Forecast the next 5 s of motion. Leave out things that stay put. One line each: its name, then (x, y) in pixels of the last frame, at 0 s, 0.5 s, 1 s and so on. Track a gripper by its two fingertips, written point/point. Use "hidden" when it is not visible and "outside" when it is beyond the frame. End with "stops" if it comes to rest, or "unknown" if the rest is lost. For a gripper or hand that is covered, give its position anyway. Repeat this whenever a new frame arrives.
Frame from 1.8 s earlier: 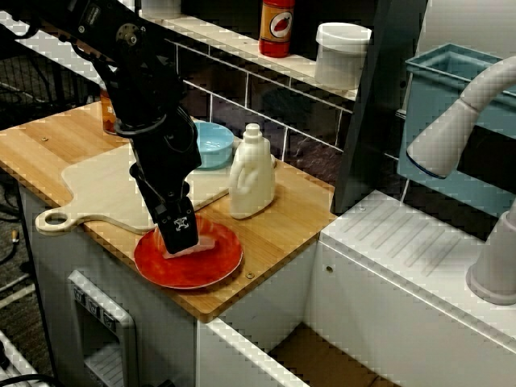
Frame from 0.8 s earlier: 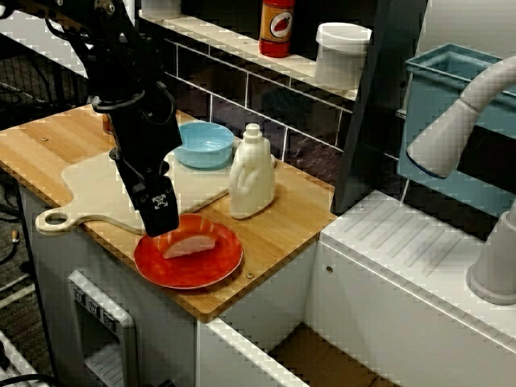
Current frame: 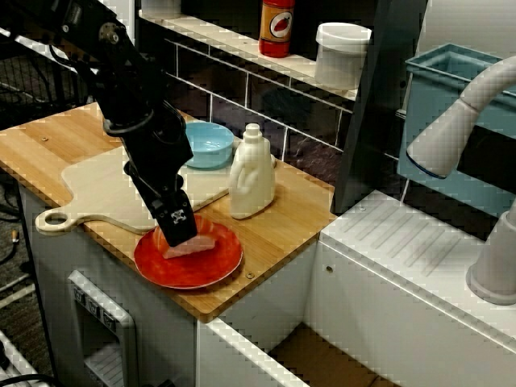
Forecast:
salmon sushi toy: (185, 236) (189, 239) (192, 239) (193, 239) (189, 219) (184, 192) (173, 167) (163, 162) (149, 167) (140, 171) (140, 171)
black robot gripper: (184, 241)/(164, 214) (192, 252)/(170, 225) (195, 253)/(178, 231) (196, 251)/(180, 232) (192, 229)/(175, 209) (187, 201)/(169, 182) (178, 176)/(159, 159) (168, 171)/(149, 154) (159, 170)/(138, 152) (157, 166)/(132, 146) (161, 155)/(136, 137)

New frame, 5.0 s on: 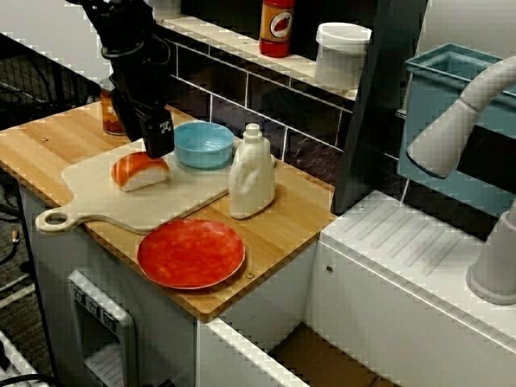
salmon sushi toy: (140, 171) (140, 171) (140, 171) (140, 171) (140, 171) (140, 171) (140, 171) (137, 171) (129, 173) (123, 175) (121, 175)
blue bowl: (202, 145) (202, 145) (202, 145) (202, 145) (202, 145) (202, 146) (204, 149) (197, 154) (183, 154) (172, 143) (164, 129)
black robot gripper: (161, 155)/(136, 137) (165, 137)/(137, 123) (173, 123)/(141, 115) (186, 121)/(149, 116) (195, 134)/(158, 128) (198, 148)/(164, 142) (189, 151)/(168, 149) (177, 154)/(164, 152) (162, 154)/(151, 150) (152, 143)/(139, 140) (145, 129)/(133, 126)

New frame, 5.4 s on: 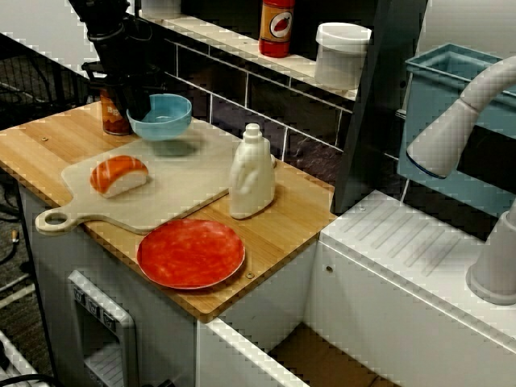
blue bowl: (159, 117) (155, 118) (149, 126) (146, 139) (147, 143) stops
black robot gripper: (139, 118)/(127, 115) (136, 119)/(123, 117) (131, 126)/(117, 124) (130, 135)/(114, 131) (138, 133)/(116, 129) (146, 130)/(119, 126) (150, 118)/(119, 114) (141, 113)/(112, 108) (129, 122)/(103, 115) (123, 139)/(100, 129) (121, 161)/(99, 147)

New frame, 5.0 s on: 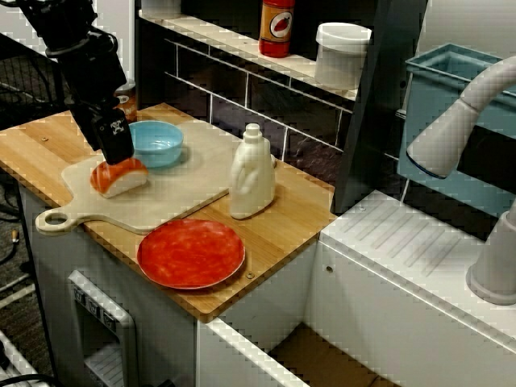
salmon sushi toy: (119, 176) (119, 176) (119, 176) (119, 176) (118, 172) (116, 164) (114, 155) (124, 110) (147, 106) (161, 107) (153, 117)
black robot gripper: (121, 161)/(99, 147) (119, 171)/(94, 155) (119, 170)/(93, 153) (126, 169)/(98, 152) (137, 176)/(107, 157) (133, 165)/(108, 150) (130, 154)/(109, 143) (138, 107)/(115, 98) (161, 104)/(137, 96) (176, 104)/(151, 98) (167, 114)/(142, 107)

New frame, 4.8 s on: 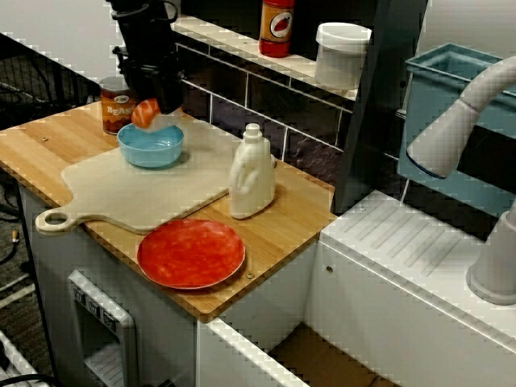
salmon sushi toy: (156, 114) (147, 123) (147, 130) (149, 136) stops
black robot gripper: (170, 110)/(146, 103) (161, 120)/(137, 112) (154, 117)/(127, 110) (148, 111)/(118, 106) (135, 106)/(105, 101) (118, 95)/(91, 91) (106, 85)/(82, 83) (96, 83)/(74, 80) (93, 94)/(72, 91) (90, 104)/(69, 100) (87, 106)/(66, 102)

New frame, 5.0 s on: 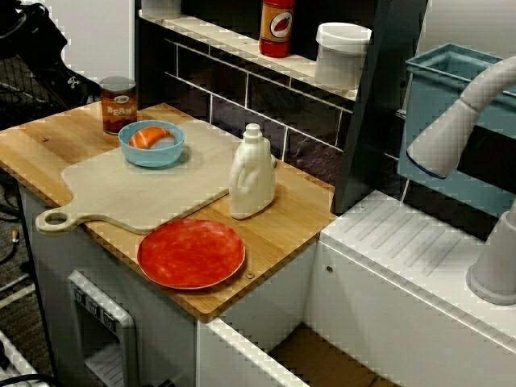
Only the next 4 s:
can of beans: (119, 106) (119, 106) (119, 106) (120, 106) (123, 103) (129, 99) stops
black robot gripper: (87, 106)/(66, 102) (91, 108)/(72, 100) (108, 115)/(92, 106) (111, 116)/(95, 107) (116, 114)/(101, 106) (123, 109)/(108, 102) (123, 109)/(109, 102) (115, 112)/(98, 107) (115, 109)/(94, 103)

